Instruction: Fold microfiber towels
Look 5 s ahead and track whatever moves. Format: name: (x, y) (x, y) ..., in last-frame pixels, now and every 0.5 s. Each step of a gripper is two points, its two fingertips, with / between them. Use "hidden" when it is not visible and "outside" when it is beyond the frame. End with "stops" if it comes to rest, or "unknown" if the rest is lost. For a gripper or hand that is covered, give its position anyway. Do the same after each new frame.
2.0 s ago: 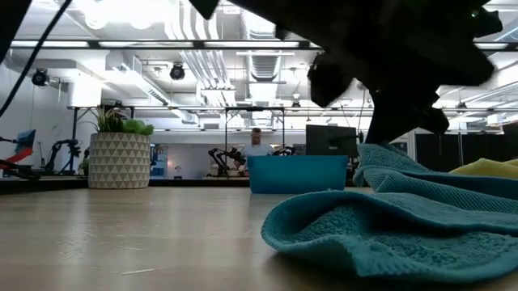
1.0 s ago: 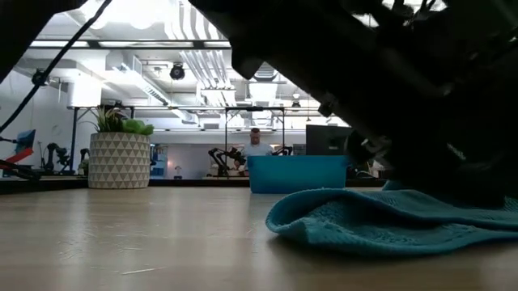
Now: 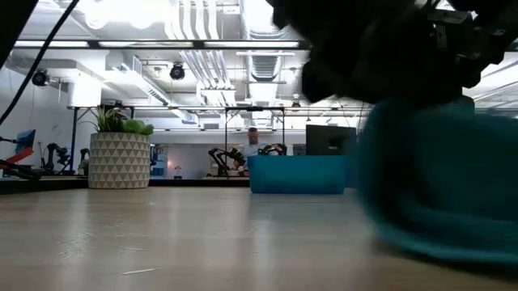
teal microfiber towel: (449, 183) (416, 194) (410, 200) (412, 202) (410, 205) (409, 209) (408, 210) (402, 210) (396, 210) (389, 210) (379, 202)
robot's left gripper: (442, 113)/(446, 111) (346, 189)/(350, 189) (376, 165)/(381, 163) (368, 166)/(405, 145) (453, 92)/(507, 55) (471, 162)/outside (465, 178)/(502, 178) (454, 202)/(456, 202) (425, 80)/(425, 80) (420, 197)/(458, 191) (395, 253)/(433, 257)
robot's right gripper: (400, 117)/(400, 117) (403, 122)/(403, 122) (404, 129)/(404, 130) (404, 130)/(404, 130) (410, 140)/(410, 140) (415, 145)/(415, 145) (415, 145)/(415, 145) (414, 144)/(414, 144) (415, 144)/(415, 144) (418, 145)/(418, 145) (419, 146)/(419, 146)

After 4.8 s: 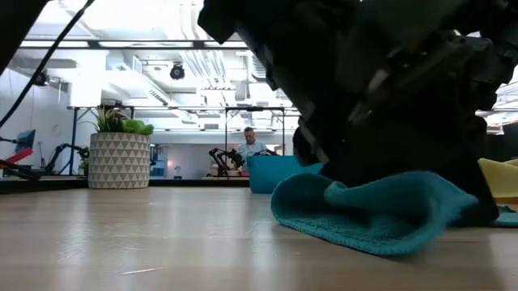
teal microfiber towel: (384, 209) (372, 192) (360, 176) (343, 173) (322, 191) (300, 209) stops
robot's left gripper: (409, 223)/(463, 224) (408, 229)/(410, 229) (288, 46)/(288, 46) (151, 6)/(151, 6) outside (177, 168)/(177, 168) (186, 158)/(192, 159) (230, 151)/(240, 131) (286, 42)/(286, 1) outside (133, 15)/outside
robot's right gripper: (419, 146)/(419, 146) (419, 146)/(419, 146) (420, 138)/(420, 138) outside outside (397, 170)/(397, 170) (362, 162)/(369, 166) (343, 147)/(349, 154) outside outside outside/(501, 35)

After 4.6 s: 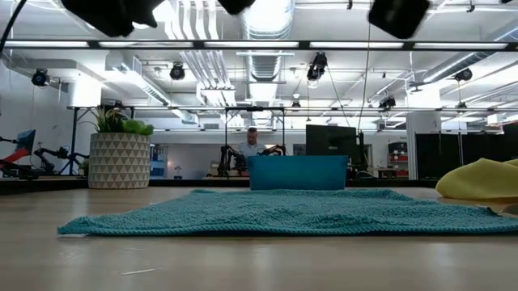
teal microfiber towel: (299, 213) (299, 213) (299, 213) (299, 214) (298, 216) (296, 161) (292, 183) (287, 194) (282, 196) (279, 199) (280, 201)
robot's left gripper: outside (126, 36)/outside (143, 218)/(108, 224) (112, 267)/(104, 271) (113, 255)/(111, 256) (120, 73)/(120, 73) (169, 147)/(169, 147) (169, 158)/(169, 158) (173, 165)/(173, 165) (162, 187)/(163, 187) (162, 160)/(168, 162)
robot's right gripper: outside outside/(493, 79) (501, 99)/(479, 117) outside/(494, 123) outside outside (423, 142)/(423, 142) (383, 157)/(383, 157) (383, 173)/(383, 173) (371, 174)/(370, 174) (360, 152)/(356, 160)

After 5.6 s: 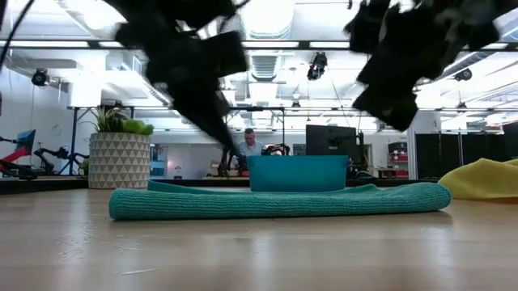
teal microfiber towel: (280, 201) (280, 201) (254, 199) (228, 197) (248, 203) (279, 212) (298, 217) (298, 217) (297, 217) (295, 219) (294, 220)
robot's left gripper: (227, 152)/(227, 152) (345, 166)/(345, 166) (284, 192)/(284, 192) (215, 171)/(215, 171) (224, 209)/(224, 209) (239, 108)/(239, 108) (142, 135)/(140, 135) (189, 197)/(137, 210) (174, 253)/(118, 273) outside outside
robot's right gripper: (359, 90)/(354, 111) outside outside outside outside outside (421, 122)/(366, 125) (446, 202)/(381, 187) (453, 213)/(392, 197) (444, 199)/(383, 184) (431, 241)/(373, 221)

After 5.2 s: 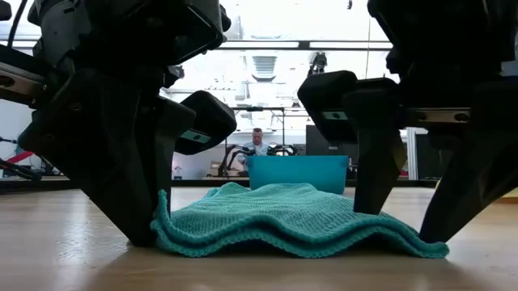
teal microfiber towel: (293, 221) (294, 191) (310, 139) (312, 144) (304, 174) (311, 180) (313, 184) (311, 187) (309, 188) (293, 192) (291, 193)
robot's left gripper: outside (154, 234)/(154, 234) (177, 121)/(177, 121) (177, 97)/(177, 96) (204, 137)/(204, 137) (232, 146)/(232, 146) (239, 157)/(239, 157) (248, 160)/(248, 160) (247, 165)/(247, 165) (232, 180)/(233, 180) (235, 169)/(241, 166)
robot's right gripper: (431, 284)/(372, 258) (404, 208)/(403, 208) (437, 72)/(436, 72) (454, 103)/(454, 103) (406, 151)/(406, 151) (386, 154)/(386, 154) (364, 154)/(364, 154) (356, 169)/(356, 169) (343, 168)/(343, 168) (345, 175)/(346, 180) (338, 111)/(329, 125)

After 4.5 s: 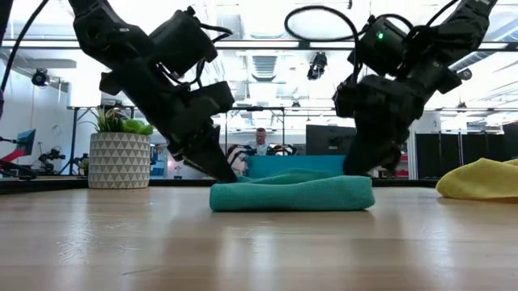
teal microfiber towel: (293, 192) (291, 193) (291, 193) (296, 195) (300, 194) (302, 193) (303, 191) (283, 145) (242, 79) (242, 45) (244, 42)
robot's left gripper: (232, 180)/(233, 180) (235, 169)/(241, 166) (230, 176)/(237, 171) (252, 152)/(257, 142) (271, 205)/(272, 204) (268, 211)/(268, 211) (270, 209)/(270, 209) (269, 61)/(269, 61) outside (239, 15)/outside (237, 50)/(220, 18)
robot's right gripper: (345, 175)/(346, 180) (338, 111)/(329, 125) (333, 185)/(312, 181) (343, 207)/(322, 199) (342, 187)/(320, 182) (397, 234)/(364, 221) (369, 228)/(362, 224) (327, 118)/(327, 118) (272, 17)/(272, 17) outside outside

